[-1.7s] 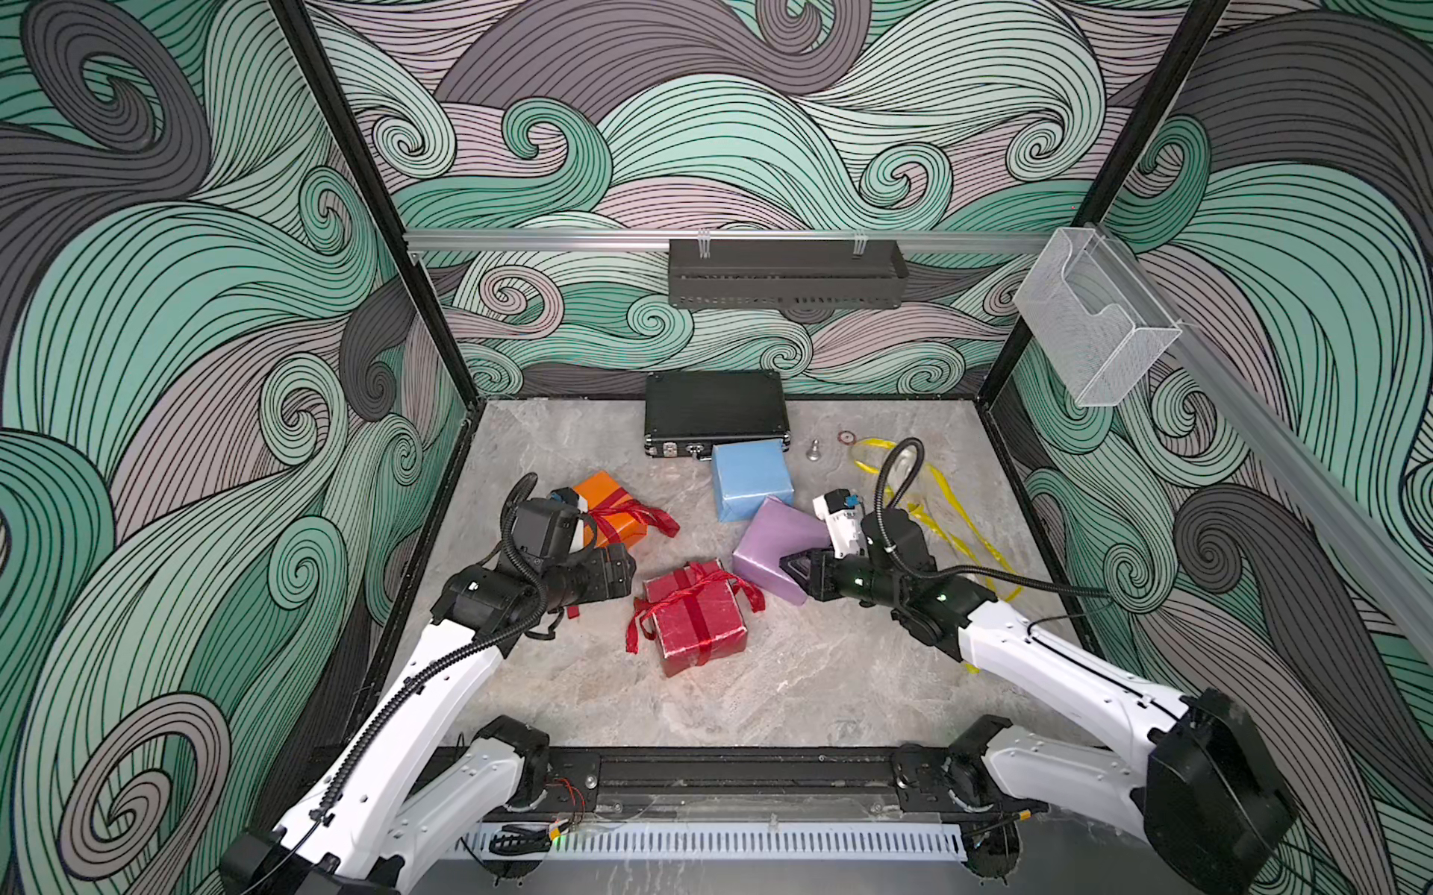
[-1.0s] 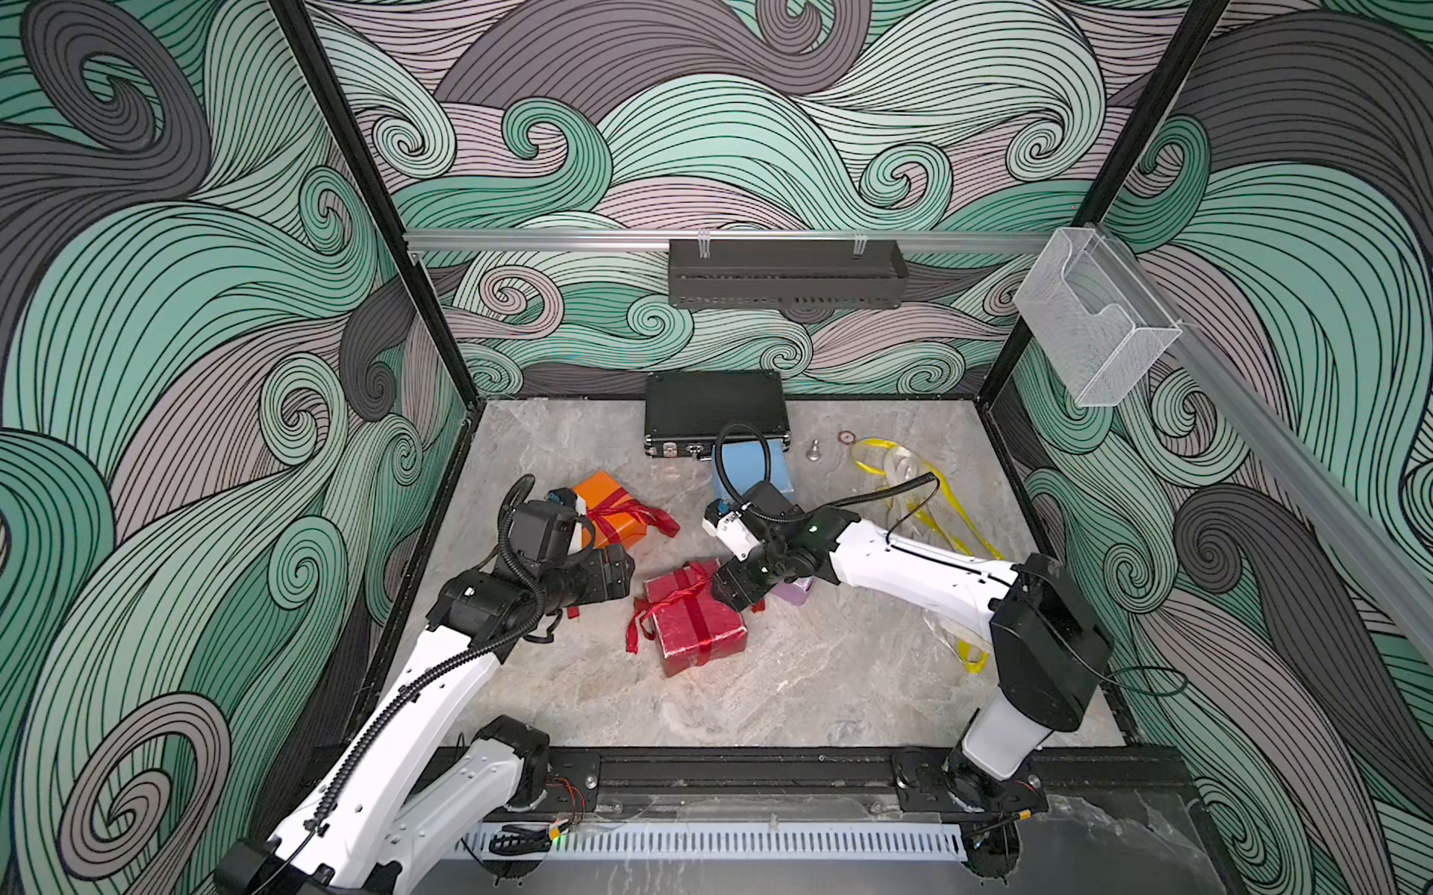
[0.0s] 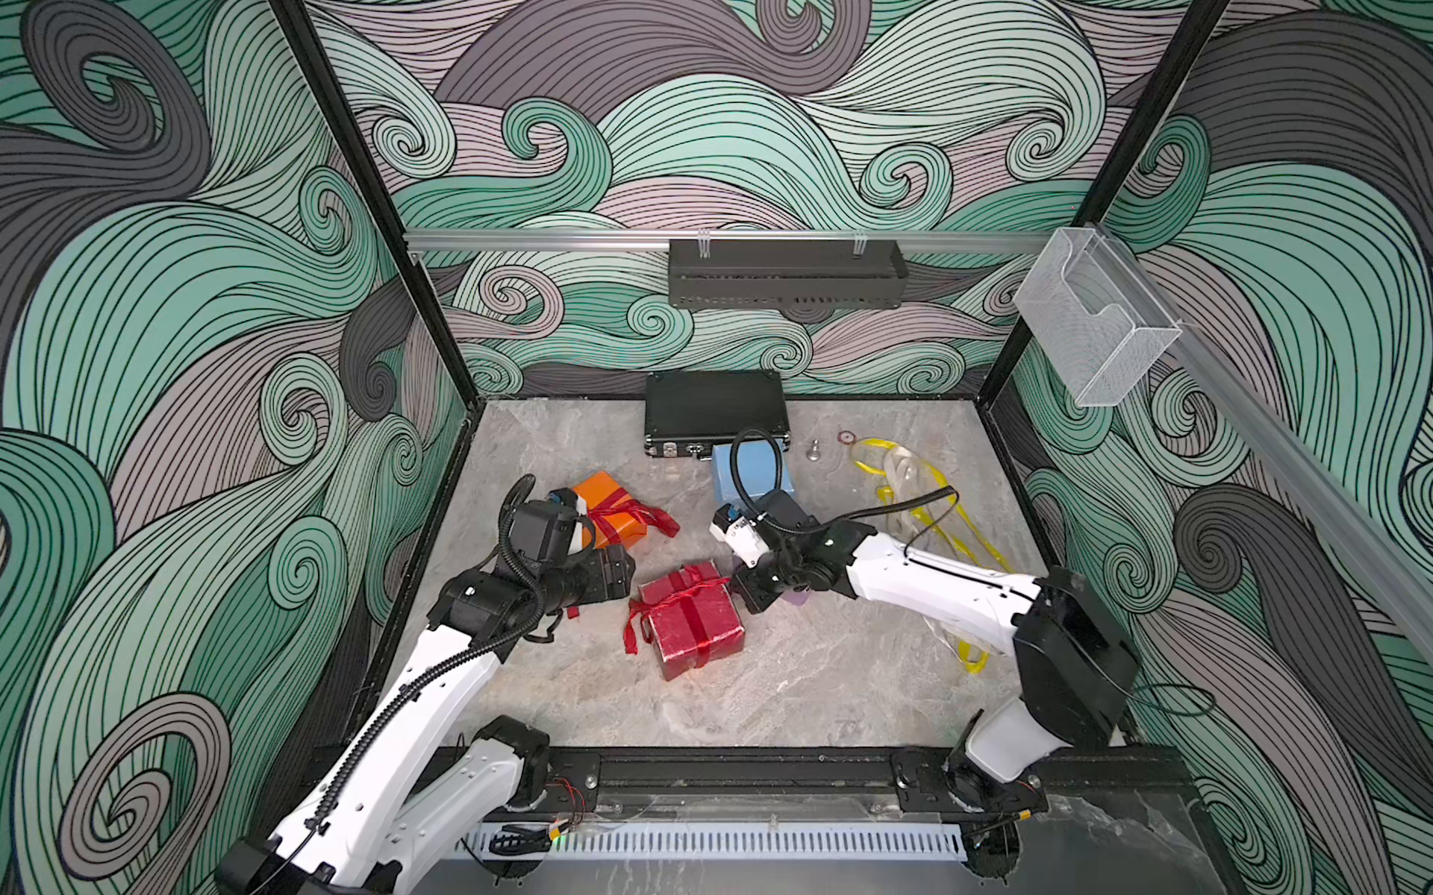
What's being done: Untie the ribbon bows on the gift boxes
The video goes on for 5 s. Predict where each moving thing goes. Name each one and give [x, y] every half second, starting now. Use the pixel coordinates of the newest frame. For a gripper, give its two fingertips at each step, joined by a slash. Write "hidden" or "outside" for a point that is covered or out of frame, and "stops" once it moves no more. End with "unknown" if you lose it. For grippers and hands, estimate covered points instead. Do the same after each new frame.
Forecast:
red ribbon: [683, 600] [706, 600] [729, 600] [740, 602] [732, 607] [722, 611] [708, 612] stops
robot's left gripper: [580, 574]/[633, 565] [610, 584]/[659, 584] [653, 599]/[702, 618] [674, 593]/[716, 618] [681, 590]/[703, 604] [690, 598]/[696, 601] [649, 561]/[651, 562] [565, 577]/[608, 570] [481, 580]/[546, 548] [487, 580]/[548, 546] [494, 577]/[554, 544]
robot's right gripper: [733, 587]/[733, 586] [794, 560]/[795, 560] [843, 560]/[844, 561] [876, 555]/[888, 562] [826, 557]/[844, 559] [779, 567]/[797, 563] [771, 575]/[788, 570] [689, 618]/[713, 603] [693, 615]/[717, 601] [687, 605]/[704, 594] [696, 596]/[698, 595]

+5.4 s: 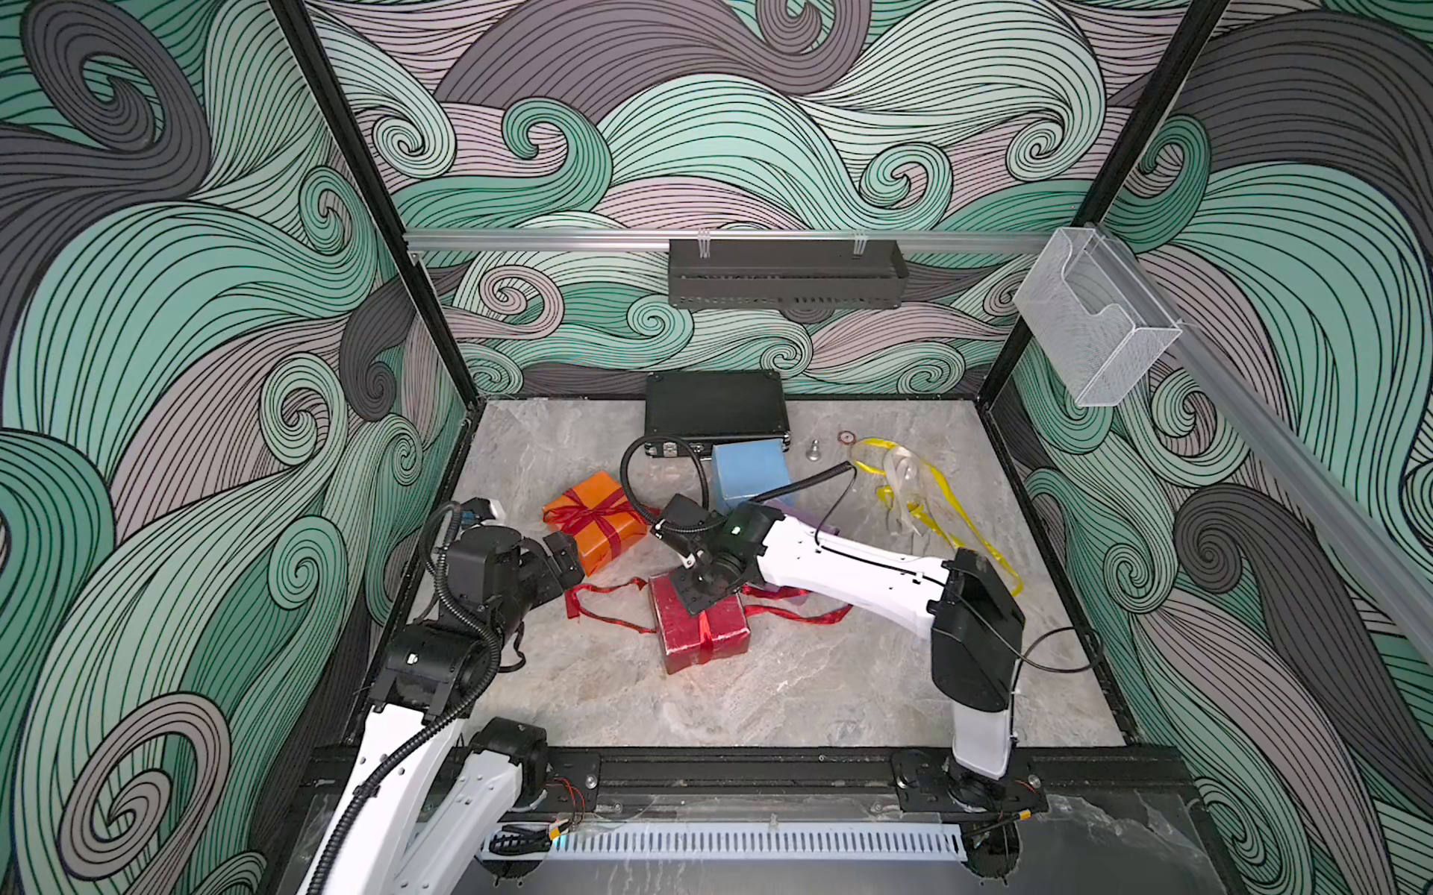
red ribbon: [703, 611] [717, 595] [733, 566] [761, 487] [786, 414] [842, 373] [943, 332] [1092, 323] [1148, 389] [1049, 473] [933, 514]
robot's left gripper: [514, 570]/[572, 541] [564, 565]/[616, 545] [575, 564]/[626, 546] [589, 568]/[640, 555] [592, 571]/[644, 558] [593, 571]/[645, 559] [594, 571]/[646, 559] [606, 578]/[658, 570] [613, 585]/[668, 583] stops
robot's right gripper: [696, 590]/[697, 589] [708, 550]/[709, 550] [726, 480]/[727, 480] [774, 367]/[775, 366] [813, 260]/[814, 260] [900, 168]/[901, 168] [1049, 93]/[1051, 92] [1306, 48]/[1309, 48] outside [1153, 152]/[1155, 153] [1045, 279]/[1046, 280]

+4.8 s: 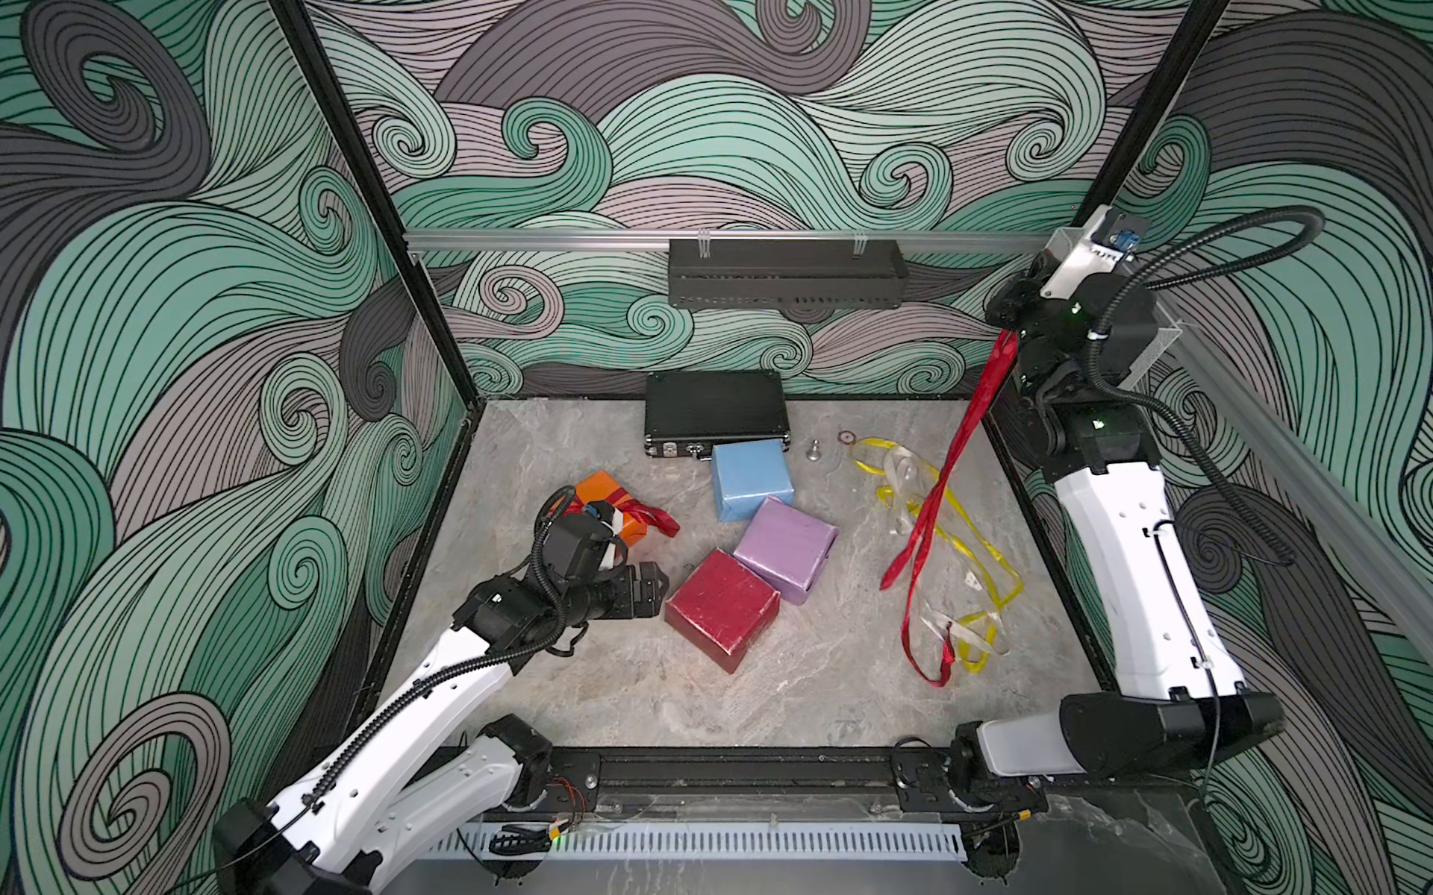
red ribbon: [936, 506] [929, 526] [923, 551] [916, 575] stops
robot's left gripper: [611, 585]/[666, 583] [609, 585]/[664, 583] [605, 583]/[660, 582] [576, 573]/[635, 569] [543, 572]/[607, 562] [538, 548]/[603, 534] [564, 514]/[619, 496] [572, 516]/[617, 498] [554, 524]/[600, 500] [533, 558]/[569, 520] [558, 532]/[586, 506]
robot's right gripper: [1045, 256]/[1046, 257] [976, 349]/[977, 350] [933, 501]/[934, 502] [959, 546]/[970, 569] [849, 504]/[891, 517] [743, 565]/[788, 544] [738, 561]/[785, 538] [735, 569]/[781, 545] [730, 576]/[774, 550] [720, 580]/[762, 552] [718, 586]/[759, 558]

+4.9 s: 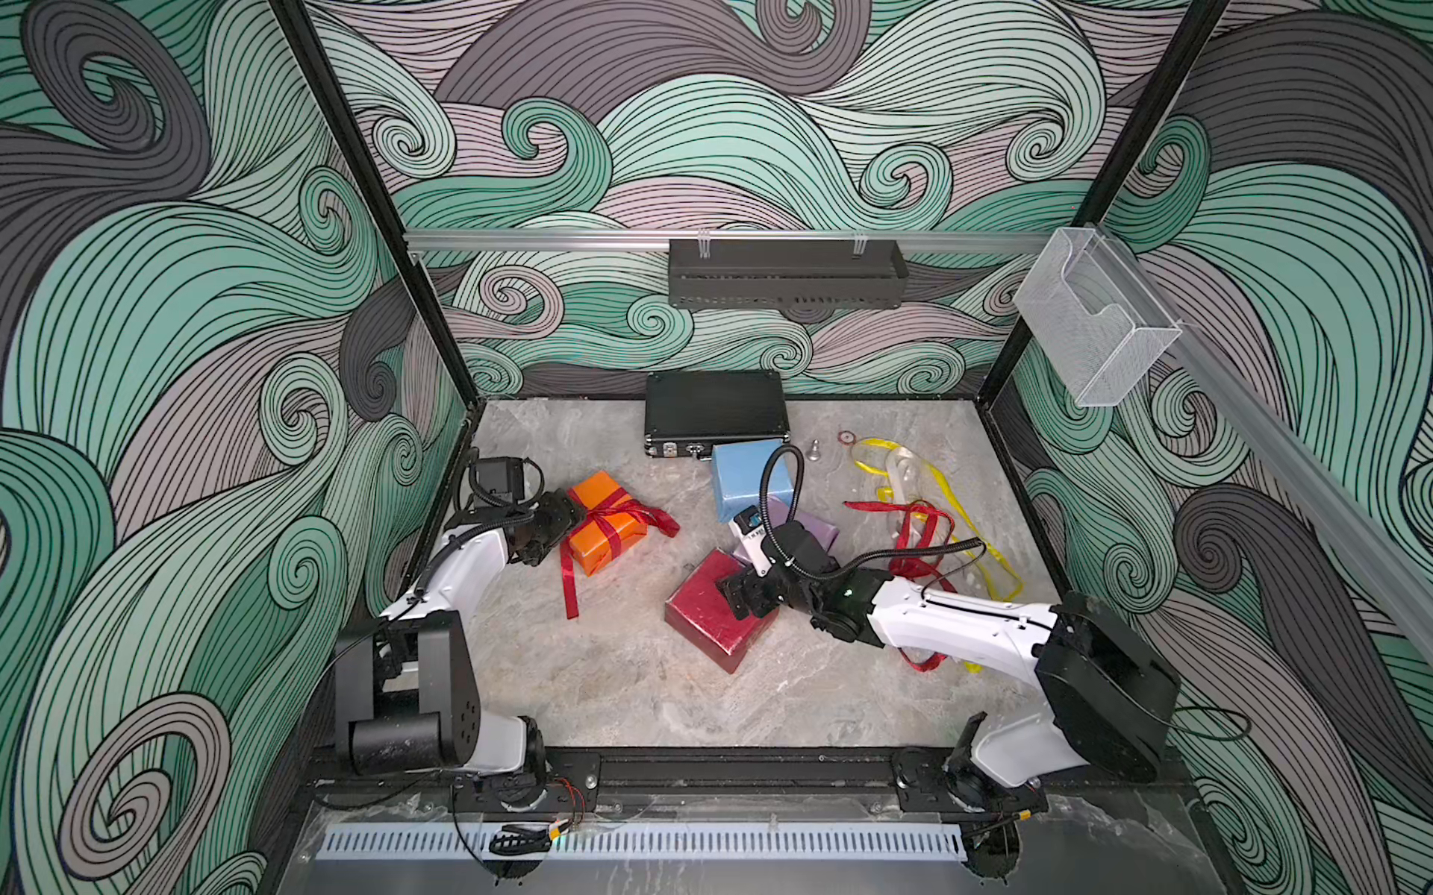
orange gift box: [598, 521] [599, 521] [607, 519] [618, 519] [622, 530] [638, 569] stops
red ribbon: [605, 524] [606, 523] [611, 521] [622, 519] [634, 530] [643, 555] [645, 562] [640, 561] [642, 559] [643, 556] [651, 538]
robot's left gripper: [556, 539]/[585, 512] [561, 534]/[588, 510] [577, 531]/[585, 523] [599, 536]/[603, 534] [635, 547]/[636, 547] [641, 522]/[643, 522] [655, 534]/[657, 534] [662, 537]/[664, 536] [646, 536]/[670, 528] [592, 526]/[626, 511] [599, 558]/[619, 548]
robot's right gripper: [718, 584]/[759, 556] [712, 594]/[751, 564] [699, 614]/[734, 576] [699, 615]/[733, 576] [700, 610]/[735, 573] [708, 596]/[746, 563] [694, 586]/[717, 569] [649, 559]/[663, 555] [650, 553]/[651, 553] [652, 526]/[653, 526] [652, 452]/[653, 451]

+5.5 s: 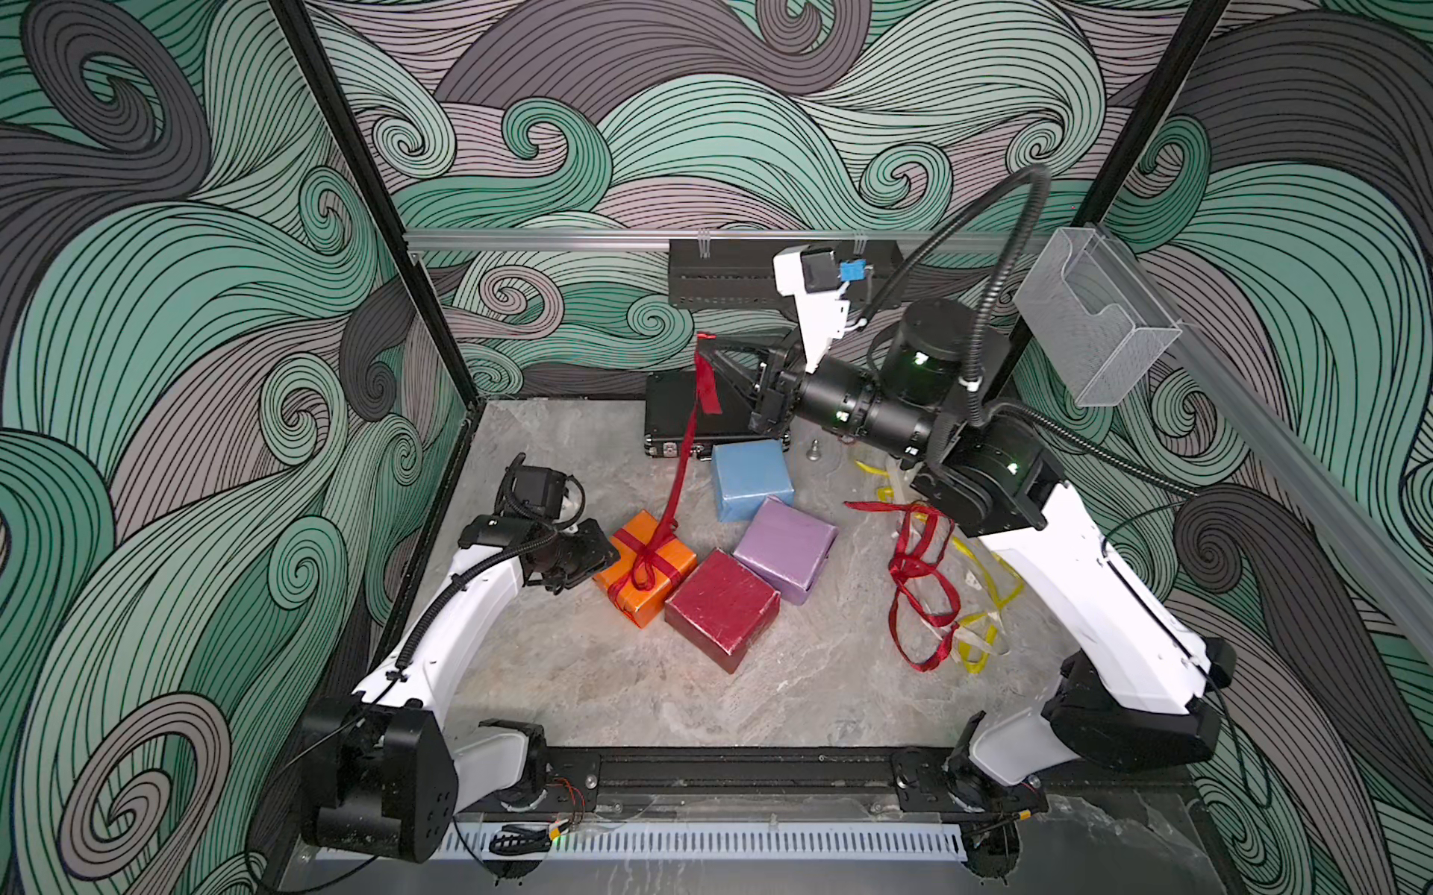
red ribbon: [667, 510] [693, 505] [699, 532] [705, 559] stops
robot's left gripper: [601, 567]/[619, 556] [604, 566]/[623, 555] [607, 566]/[628, 552] [617, 572]/[653, 560] [645, 540]/[689, 539] [666, 532]/[703, 534] [676, 541]/[698, 542] [670, 545]/[693, 547] [672, 552]/[677, 553] [669, 509]/[670, 509] [665, 544]/[684, 547]
robot's right gripper: [704, 343]/[704, 342] [769, 294]/[770, 293] [776, 409]/[777, 409] [822, 506]/[837, 505] [816, 533]/[852, 536] [783, 543]/[818, 539] [775, 543]/[809, 537] stops

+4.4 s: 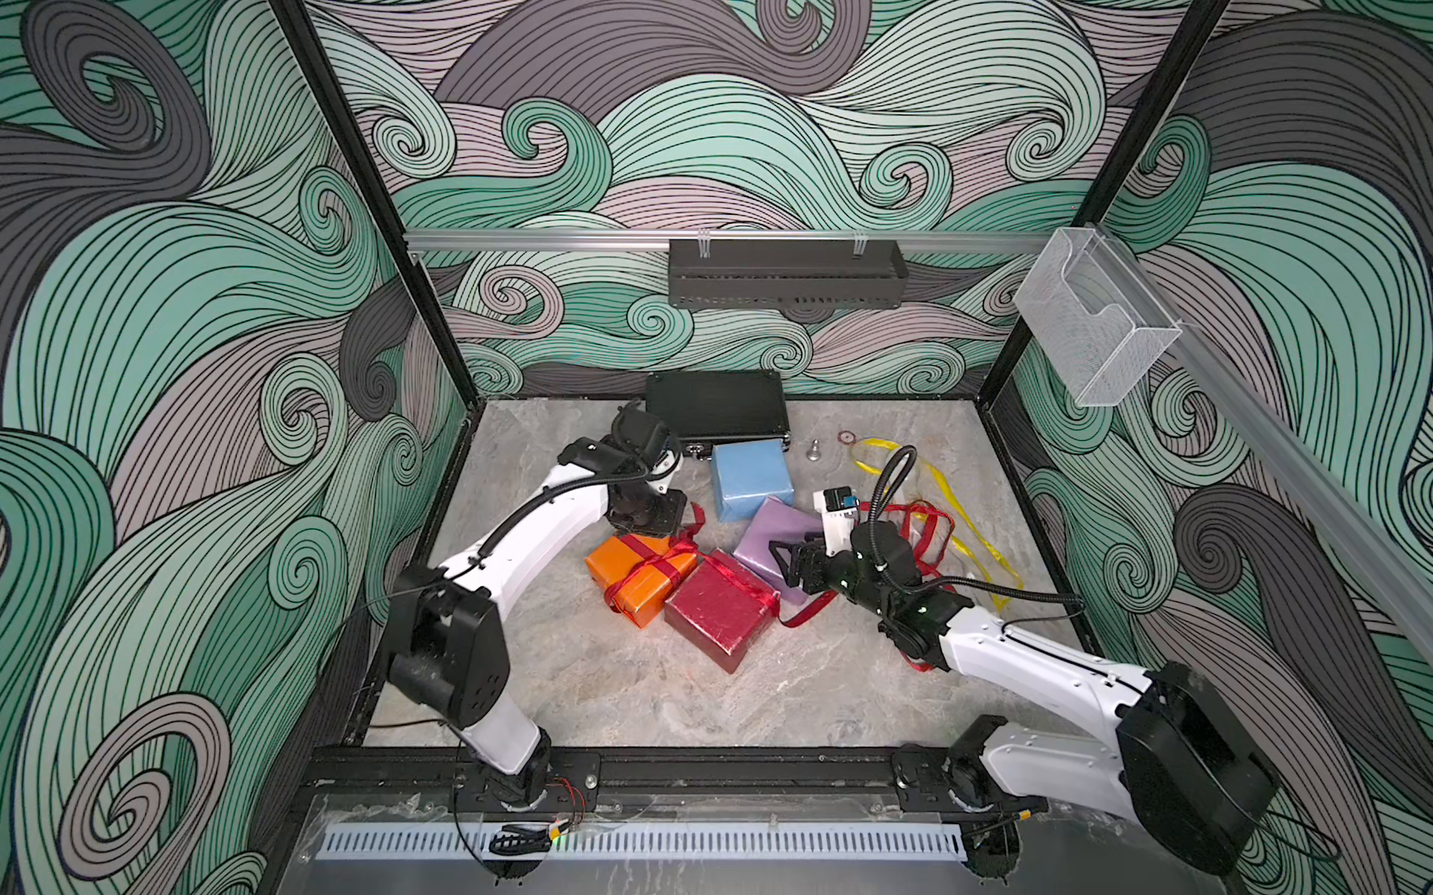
red ribbon: [708, 568] [708, 568] [708, 568] [708, 568] [707, 568] [691, 566] [676, 564] [667, 575] stops
robot's left gripper: [673, 528]/[674, 529] [667, 534]/[680, 536] [664, 551]/[688, 556] [669, 558]/[684, 562] [675, 552]/[676, 552] [605, 507]/[607, 507] [516, 556]/[518, 555] [481, 605]/[488, 590] [489, 582]/[527, 532] [538, 565]/[599, 549] [465, 570]/[534, 543]
robot's right gripper: [770, 545]/[804, 537] [770, 547]/[803, 539] [768, 545]/[802, 537] [768, 546]/[802, 538] [768, 545]/[802, 538] [768, 546]/[802, 538] [761, 548]/[794, 540] [755, 549]/[788, 541] [739, 547]/[772, 536] [676, 541]/[707, 524] [633, 544]/[657, 528]

